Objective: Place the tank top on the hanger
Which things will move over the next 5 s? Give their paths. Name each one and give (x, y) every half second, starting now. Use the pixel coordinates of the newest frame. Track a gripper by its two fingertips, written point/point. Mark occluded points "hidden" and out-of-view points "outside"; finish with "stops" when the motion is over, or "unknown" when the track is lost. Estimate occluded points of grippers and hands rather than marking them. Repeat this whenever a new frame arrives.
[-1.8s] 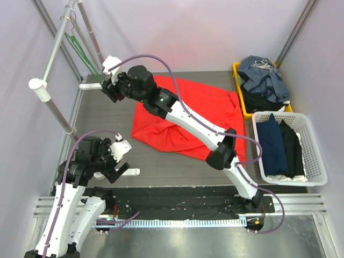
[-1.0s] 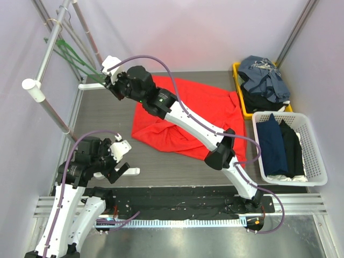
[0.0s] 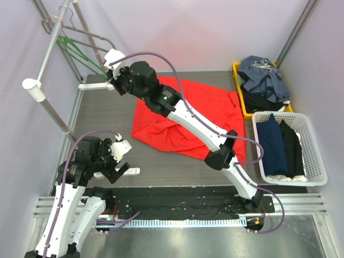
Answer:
green hanger: (80, 55) (83, 56) (87, 57) (91, 55) (95, 53) (102, 60) (116, 69) (108, 73) (101, 69) (99, 65) (107, 62)
white and silver clothes rack: (83, 88) (83, 88) (83, 88) (84, 88) (86, 88) (91, 88) (102, 86) (101, 87) (98, 87) stops
grey hanger: (78, 37) (78, 36) (78, 36) (79, 36) (80, 36) (90, 35) (112, 30) (103, 29) (100, 29) (98, 30) (92, 31)
robot's left gripper: (111, 156)/(123, 173) (111, 156)/(123, 173) (111, 156)/(123, 173) (111, 156)/(123, 172) (111, 156)/(123, 172) (111, 155)/(123, 172) (112, 147)/(124, 165) (111, 146)/(123, 164) stops
robot's right gripper: (107, 79)/(108, 78) (107, 75)/(108, 74) (111, 71)/(112, 70) (113, 65)/(114, 64) (122, 60)/(123, 59) (129, 75)/(129, 74) (160, 74)/(161, 73) (146, 74)/(147, 74) (132, 73)/(132, 72) (135, 65)/(135, 64) (143, 52)/(144, 51)

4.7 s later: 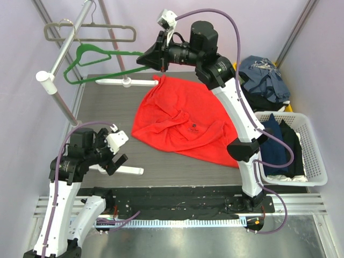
green hanger: (99, 63) (113, 61) (127, 59) (164, 79) (188, 107) (184, 129) (184, 131) (184, 131) (180, 131) (181, 139) (184, 144)
grey hanger: (90, 31) (93, 31) (96, 30) (105, 29) (98, 30) (103, 30) stops
robot's left gripper: (110, 145)/(123, 163) (110, 145)/(123, 162) (111, 145)/(123, 162) (118, 143)/(128, 162) (133, 131)/(140, 150) (148, 121)/(154, 140) (159, 128)/(160, 139) (159, 138)/(159, 138) (150, 140)/(150, 141) (150, 147)/(150, 148) (153, 148)/(153, 149)
robot's right gripper: (138, 60)/(138, 59) (146, 48)/(147, 47) (165, 55)/(165, 54) (200, 80)/(200, 79) (219, 108)/(220, 107) (219, 123)/(220, 122) (220, 124)/(220, 123) (221, 122)/(222, 120) (226, 123)/(236, 104) (205, 139)/(207, 120) (199, 147)/(200, 128)

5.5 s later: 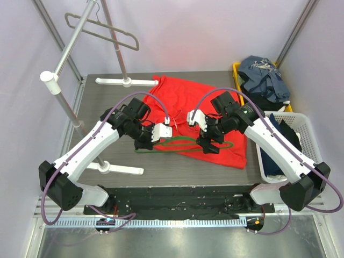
green hanger: (183, 145) (180, 146) (177, 147) (179, 146) (197, 127) (207, 117) (216, 111) (224, 105) (226, 104) (220, 115) (211, 130)
robot's left gripper: (153, 148)/(153, 149) (150, 149)/(150, 150) (149, 150)/(149, 151) (150, 141)/(150, 154) (151, 119)/(156, 140) (159, 117)/(166, 134) (171, 110)/(178, 125) (178, 114)/(182, 122) (181, 117)/(181, 117) (175, 107)/(175, 107) (173, 98)/(173, 98)
robot's right gripper: (204, 152)/(206, 135) (213, 160)/(214, 144) (215, 158)/(215, 155) (217, 158)/(217, 157) (229, 153)/(229, 153) (244, 149)/(245, 148) (254, 145)/(255, 145) (256, 144)/(257, 144) (256, 144)/(256, 143) (251, 148)/(251, 148) (244, 159)/(245, 159)

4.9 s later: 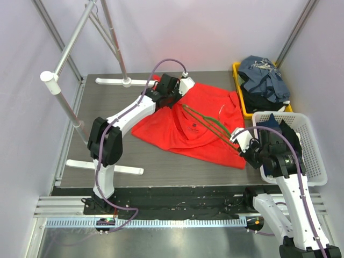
green hanger: (213, 127) (208, 130) (204, 123) (201, 118) (198, 114) (194, 111) (194, 110) (194, 109) (195, 109) (197, 108) (199, 108)
robot's left gripper: (173, 100)/(173, 100) (171, 94)/(171, 94) (173, 95)/(173, 96) (176, 97)/(176, 97) (180, 96)/(180, 97) (186, 98)/(186, 98) (185, 96)/(185, 97) (183, 96)/(183, 96) (183, 91)/(183, 92) (182, 93)/(182, 94) (173, 86)/(186, 102)
robot's right gripper: (246, 158)/(247, 157) (240, 159)/(240, 159) (236, 151)/(236, 151) (230, 146)/(231, 146) (226, 142)/(226, 141) (217, 140)/(217, 139) (216, 136)/(216, 136) (216, 136)/(216, 136) (217, 137)/(217, 136) (219, 133)/(219, 133) (221, 131)/(221, 131)

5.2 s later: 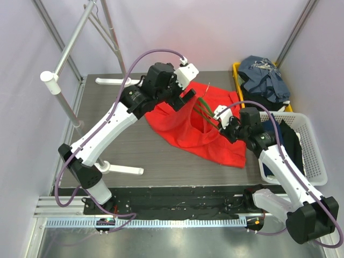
robot's left gripper: (170, 83)/(184, 99) (181, 95)/(187, 109) (187, 103)/(189, 108) (188, 102)/(188, 102) (185, 99)/(186, 101) (186, 98)/(189, 105) (189, 100)/(189, 100) (187, 95)/(187, 95) (183, 95)/(183, 95) (182, 94)/(182, 94) (180, 91)/(181, 94)
robot's right gripper: (222, 132)/(222, 131) (221, 134)/(222, 134) (220, 138)/(220, 138) (219, 139)/(219, 139) (220, 140)/(220, 139) (220, 140)/(220, 140) (220, 141)/(220, 141) (219, 142)/(219, 141) (220, 142)/(220, 142) (221, 141)/(221, 140) (221, 138)/(222, 138)

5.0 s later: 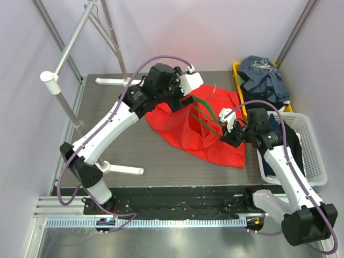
green hanger: (199, 110) (199, 113) (194, 123) (189, 125) (186, 126) (183, 128) (178, 137) (173, 148) (175, 149) stops
robot's left gripper: (176, 83)/(185, 101) (171, 68)/(177, 94) (174, 106)/(171, 129) (178, 111)/(174, 132) (184, 122)/(182, 131) (183, 127)/(183, 128) (174, 136)/(174, 137) (171, 148)/(170, 150) stops
robot's right gripper: (221, 138)/(222, 138) (222, 138)/(222, 138) (228, 141)/(228, 141) (227, 143)/(227, 143) (225, 143)/(225, 143) (225, 140)/(225, 138) (219, 145)/(224, 130) (211, 126)/(218, 117) (197, 136)/(203, 131) (195, 140)/(201, 136) (198, 138)/(198, 138)

